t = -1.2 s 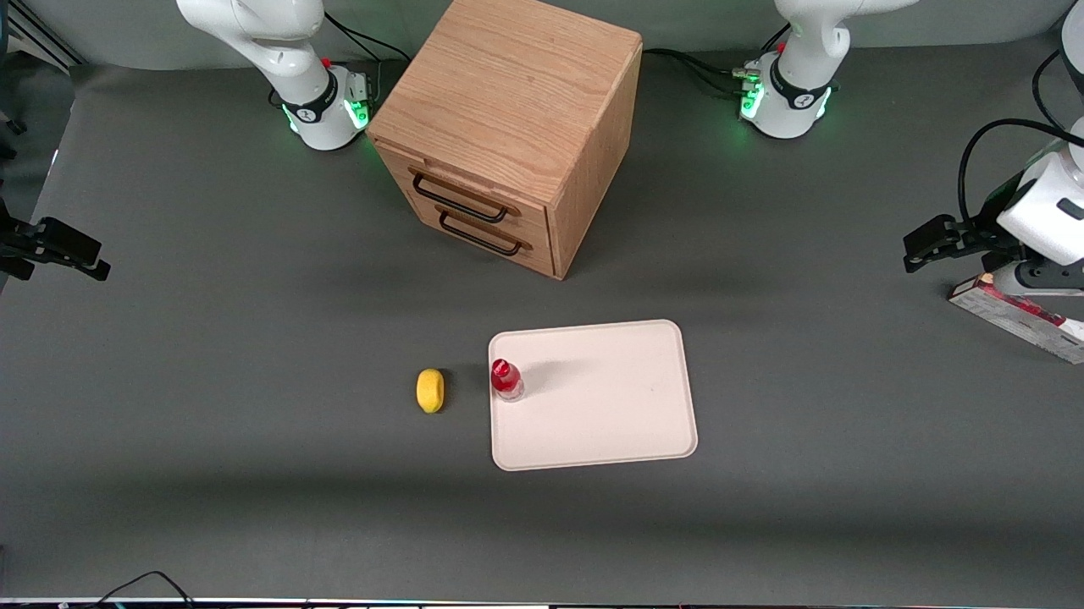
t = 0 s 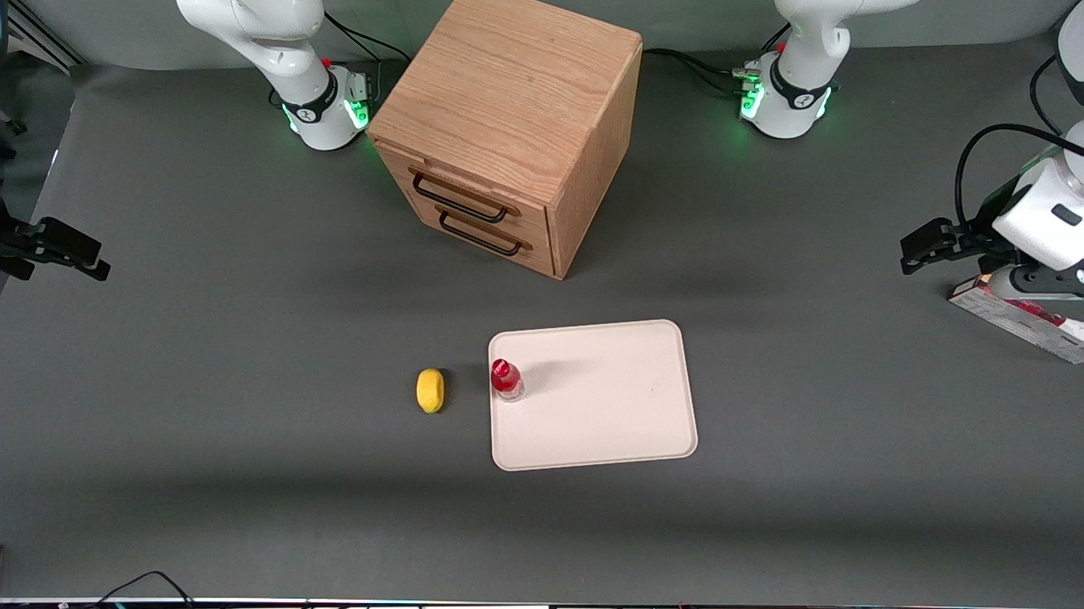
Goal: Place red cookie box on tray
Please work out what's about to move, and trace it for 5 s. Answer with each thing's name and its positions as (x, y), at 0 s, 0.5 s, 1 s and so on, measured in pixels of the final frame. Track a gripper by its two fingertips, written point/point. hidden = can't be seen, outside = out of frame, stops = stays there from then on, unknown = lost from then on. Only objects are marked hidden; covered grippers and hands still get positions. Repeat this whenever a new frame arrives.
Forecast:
red cookie box: (1023, 320) (1023, 320) (1023, 320) (1023, 320) (1023, 320) (1023, 320) (1023, 320) (1023, 320) (1031, 316) (1050, 320) hidden
gripper: (906, 268)/(978, 268) (926, 276)/(995, 272) (991, 285)/(1056, 270) (1059, 294)/outside (1053, 311)/outside (1037, 320)/(1075, 295) (1022, 330)/(1057, 306) (1025, 325)/(1049, 309) (1033, 321)/(1037, 319) (1082, 329)/outside outside

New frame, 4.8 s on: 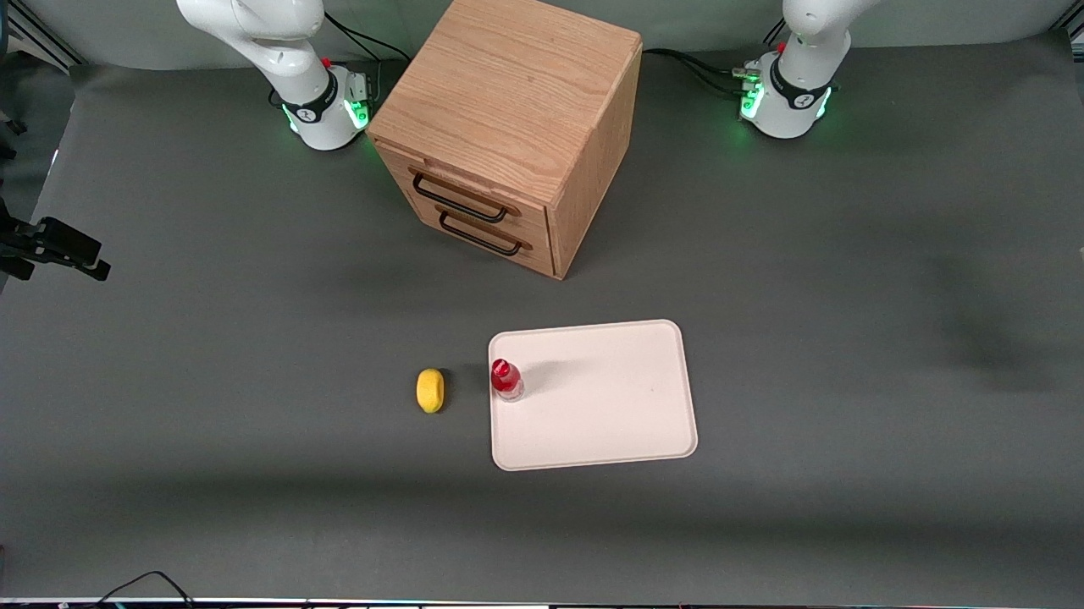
red cookie box: hidden hidden hidden hidden (708, 343) (684, 360) (661, 376) stops
gripper: outside outside (996, 349)/(1000, 350) (825, 336)/(828, 336) (690, 349)/(692, 348) (667, 368)/(669, 367) (656, 379)/(658, 379) (645, 380)/(668, 378) (635, 383)/(682, 379) (690, 367)/(745, 362) (800, 299)/(867, 291)

